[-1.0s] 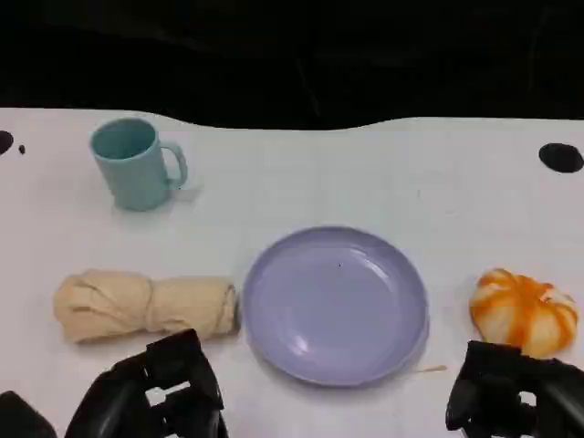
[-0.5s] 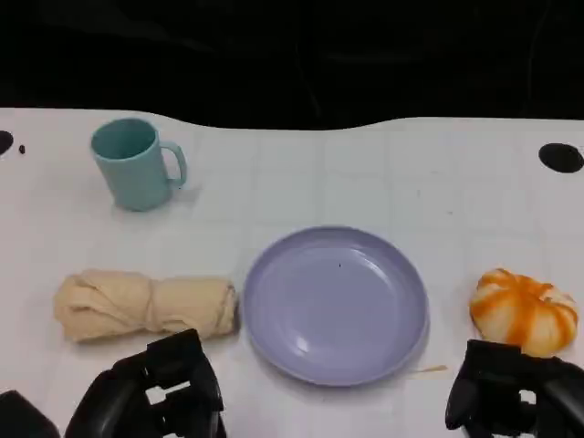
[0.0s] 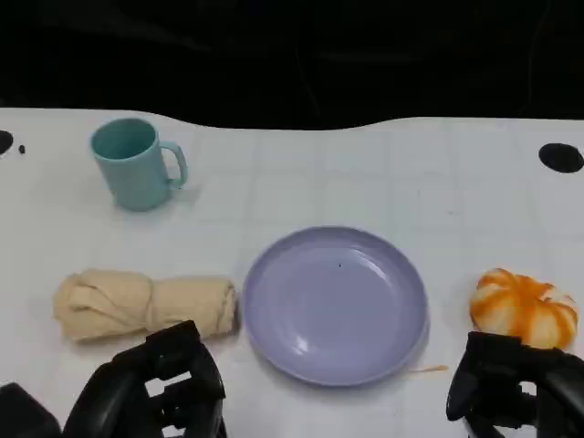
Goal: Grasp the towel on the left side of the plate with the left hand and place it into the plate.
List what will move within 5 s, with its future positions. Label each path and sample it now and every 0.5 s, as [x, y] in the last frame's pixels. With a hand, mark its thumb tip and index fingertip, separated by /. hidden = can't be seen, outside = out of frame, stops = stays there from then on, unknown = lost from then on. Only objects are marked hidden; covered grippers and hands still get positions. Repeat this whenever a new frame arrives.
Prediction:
rolled beige towel: [145, 307] [145, 307] [145, 307] [145, 307] [146, 302] [140, 292] [128, 276] [189, 237] [263, 235] [310, 264] [319, 302]
left robot hand: [223, 431]/[222, 395] [203, 380]/[222, 331] [160, 350]/[183, 257] [142, 338]/[164, 244] [142, 331]/[168, 266] [140, 319]/[164, 265] [139, 310]/[148, 241] [202, 270]/[212, 199] [271, 269]/[288, 198] [311, 290]/[337, 229] [320, 314]/[351, 244]
right robot hand: [484, 435]/[454, 416] [473, 435]/[442, 415] [472, 435]/[440, 414] [472, 435]/[441, 416] [472, 436]/[440, 419] [471, 435]/[439, 416] [468, 434]/[436, 413] [468, 436]/[436, 416] [468, 436]/[437, 419] stops

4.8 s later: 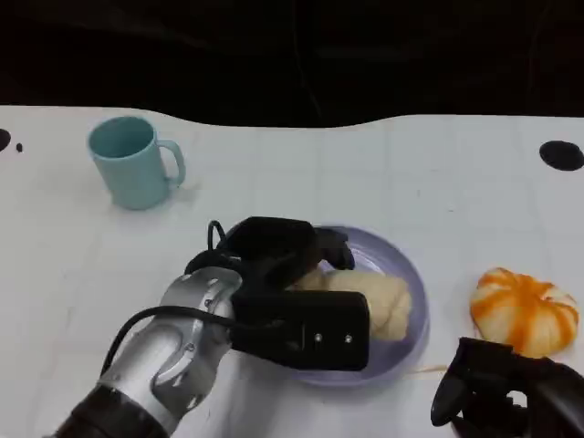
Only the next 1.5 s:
left robot hand: [318, 314]/[349, 265] [323, 315]/[354, 214] [295, 302]/[325, 232] [237, 365]/[252, 324]

